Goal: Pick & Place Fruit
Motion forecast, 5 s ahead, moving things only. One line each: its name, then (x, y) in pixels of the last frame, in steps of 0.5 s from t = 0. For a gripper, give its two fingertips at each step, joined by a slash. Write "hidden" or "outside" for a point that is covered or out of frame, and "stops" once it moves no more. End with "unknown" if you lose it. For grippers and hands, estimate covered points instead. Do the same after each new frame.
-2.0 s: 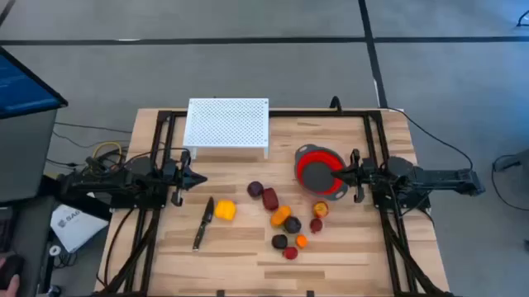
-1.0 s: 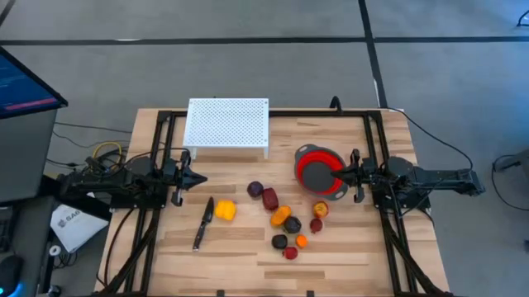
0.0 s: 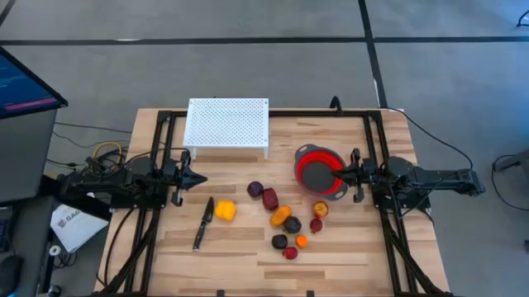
red and gray colander: (321, 172) (321, 172) (321, 172) (321, 172) (321, 172) (318, 154) (303, 116) (264, 107) (259, 108) (250, 108) (226, 106)
robot's left gripper: (207, 180)/(207, 180) (207, 179)/(207, 179) (204, 167)/(204, 167) (209, 167)/(209, 168) (215, 171)/(215, 171) (221, 155)/(221, 156) (234, 118)/(239, 127) (239, 92)/(252, 108) (241, 94)/(246, 100) (236, 93)/(237, 94) (203, 86)/(204, 86)
robot's right gripper: (330, 173)/(330, 173) (347, 155)/(347, 155) (329, 148)/(329, 148) (318, 139)/(321, 135) (324, 157)/(326, 147) (326, 144)/(327, 144) (315, 99)/(316, 99) (277, 90)/(277, 90) (273, 93)/(273, 92) (274, 95)/(278, 87) (292, 118)/(299, 106)

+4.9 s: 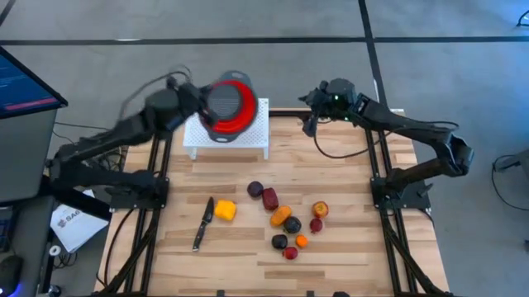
red and gray colander: (230, 106) (209, 103) (206, 110) stops
black knife: (204, 223) (204, 223) (204, 223) (204, 223) (204, 223) (204, 223) (204, 223) (205, 222) (205, 222) (214, 216) (234, 203)
robot's left gripper: (208, 85)/(209, 86) (191, 86)/(192, 86) (191, 95)/(192, 95) (190, 96)/(192, 96) (186, 89)/(194, 93) (204, 119)/(205, 129) (228, 183)/(228, 197) (203, 223)/(210, 237) (195, 234)/(204, 241) (184, 239)/(188, 241) (207, 215)/(209, 218)
robot's right gripper: (293, 113)/(299, 100) (284, 131)/(289, 119) (281, 135)/(286, 123) (281, 135)/(286, 123) (281, 133)/(286, 121) (284, 154)/(285, 141) (268, 190)/(266, 177) (267, 200)/(264, 186) (267, 207)/(263, 193) (268, 201)/(265, 186) (269, 198)/(268, 184)

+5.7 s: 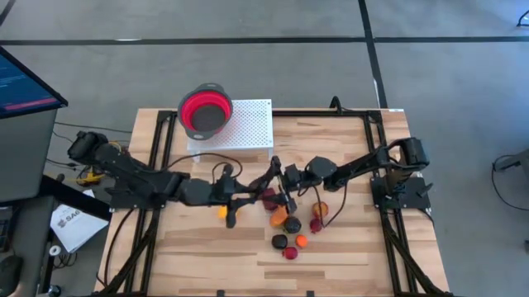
black knife: (262, 183) (260, 182) (260, 158) (258, 117) (249, 110) (249, 114) (249, 115) (249, 118) (247, 120) stops
robot's left gripper: (257, 192)/(258, 198) (258, 191)/(259, 198) (245, 179)/(248, 196) (222, 165)/(230, 181) (225, 175)/(231, 190) stops
robot's right gripper: (258, 198)/(253, 182) (254, 190)/(252, 183) (254, 166)/(254, 161) (255, 124)/(258, 122) (249, 120)/(253, 119) (248, 121)/(252, 120) (250, 124)/(254, 123) (249, 123)/(254, 122) (246, 124)/(250, 124) (244, 123)/(248, 122) (244, 119)/(253, 116)

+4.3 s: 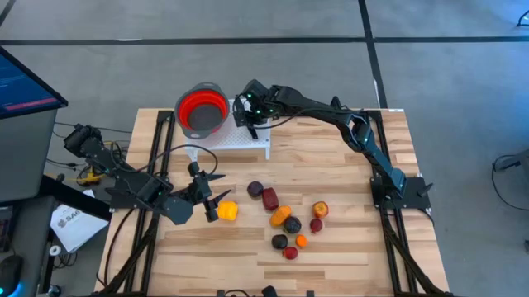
yellow bell pepper: (227, 210) (227, 210) (227, 210) (227, 210) (227, 210) (228, 209) (230, 209) (239, 190) (229, 118) (216, 113) (209, 110)
robot's left gripper: (225, 176)/(231, 189) (225, 176)/(231, 189) (224, 188)/(228, 202) (233, 223)/(232, 235) (228, 202)/(228, 221) (226, 199)/(228, 217) (229, 199)/(231, 213) (248, 205)/(249, 221) (222, 110)/(233, 121) (195, 102)/(208, 108) (203, 104)/(216, 111)
robot's right gripper: (245, 123)/(249, 122) (242, 123)/(250, 121) (265, 118)/(273, 108) (285, 180)/(289, 169) (291, 188)/(294, 178) (284, 189)/(287, 180) stops

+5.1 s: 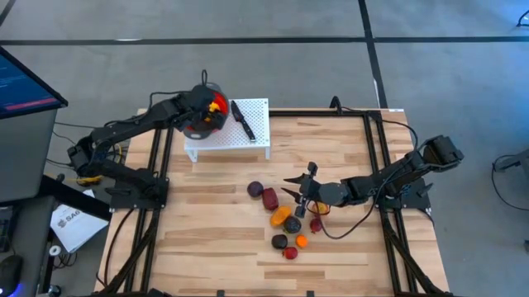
dark purple round fruit: (255, 190) (255, 190) (255, 190) (255, 190) (255, 190) (254, 191) (253, 193) (245, 184) (218, 145) (198, 117) (199, 118)
robot's left gripper: (203, 104)/(217, 112) (197, 94)/(213, 102) (237, 154)/(240, 171) (252, 186)/(257, 201) (259, 176)/(265, 192) (255, 182)/(260, 196) (255, 190)/(258, 201) (238, 157)/(244, 170) (200, 108)/(211, 116) (195, 110)/(206, 117) (194, 110)/(208, 118)
robot's right gripper: (281, 187)/(284, 180) (281, 187)/(284, 180) (295, 192)/(297, 184) (297, 196)/(299, 189) (291, 205)/(292, 193) (290, 206)/(291, 192) (287, 206)/(288, 192) (284, 205)/(285, 191) stops

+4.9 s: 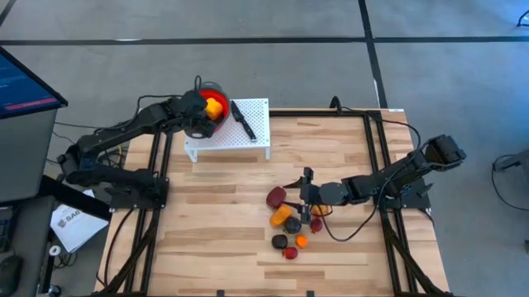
dark red bell pepper: (276, 197) (276, 197) (276, 197) (276, 197) (276, 197) (274, 200) (266, 199) (263, 200) (263, 203) (272, 205) (280, 207)
robot's left gripper: (195, 110)/(208, 118) (192, 107)/(207, 116) (243, 157)/(247, 174) (267, 189)/(275, 201) (271, 189)/(280, 199) (271, 192)/(280, 202) (260, 193)/(265, 203) (260, 194)/(264, 206) (260, 196)/(263, 208) (262, 195)/(261, 212) (278, 212)/(273, 227)
robot's right gripper: (282, 202)/(283, 188) (282, 201)/(283, 187) (278, 198)/(280, 184) (308, 183)/(313, 170) (308, 186)/(314, 173) (308, 186)/(314, 173) (306, 187)/(312, 174) (277, 207)/(275, 191) (264, 215)/(257, 198) (271, 215)/(265, 204) (286, 211)/(275, 200)

